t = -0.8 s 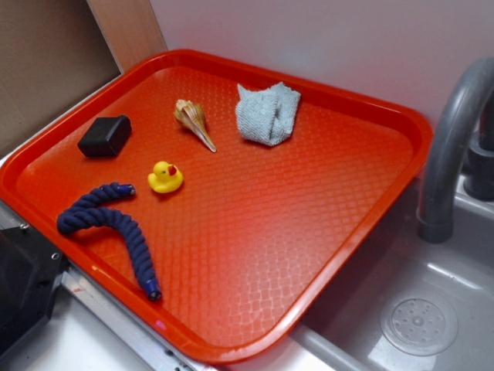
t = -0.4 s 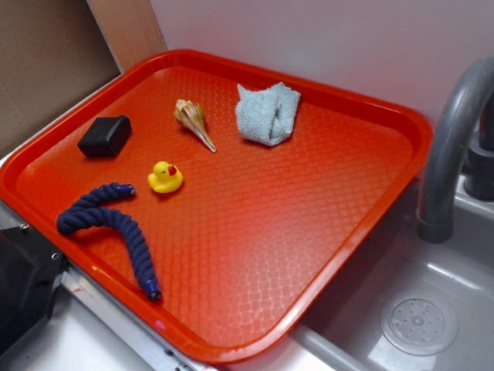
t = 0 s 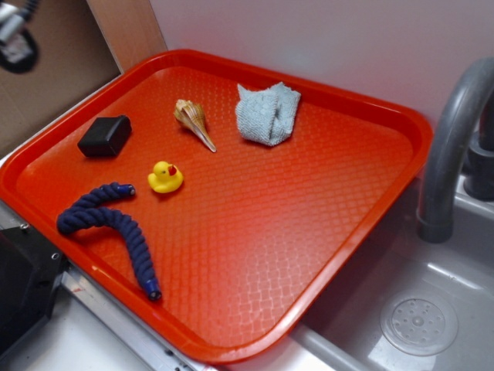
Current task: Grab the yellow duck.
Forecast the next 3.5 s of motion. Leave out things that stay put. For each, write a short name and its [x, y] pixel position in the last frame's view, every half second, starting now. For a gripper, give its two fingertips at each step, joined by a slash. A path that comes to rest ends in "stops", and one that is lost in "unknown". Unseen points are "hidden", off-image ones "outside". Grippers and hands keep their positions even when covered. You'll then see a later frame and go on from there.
yellow rubber duck: [165, 179] [165, 179] [165, 179] [165, 180] [165, 180] [165, 181] [143, 122] [121, 62]
robot's right gripper: outside/[31, 55] [113, 101]/[147, 118] [160, 149]/[191, 175] [174, 171]/[201, 202] [181, 171]/[202, 196] [180, 171]/[198, 192] [171, 130]/[192, 148] [117, 22]/[144, 33]

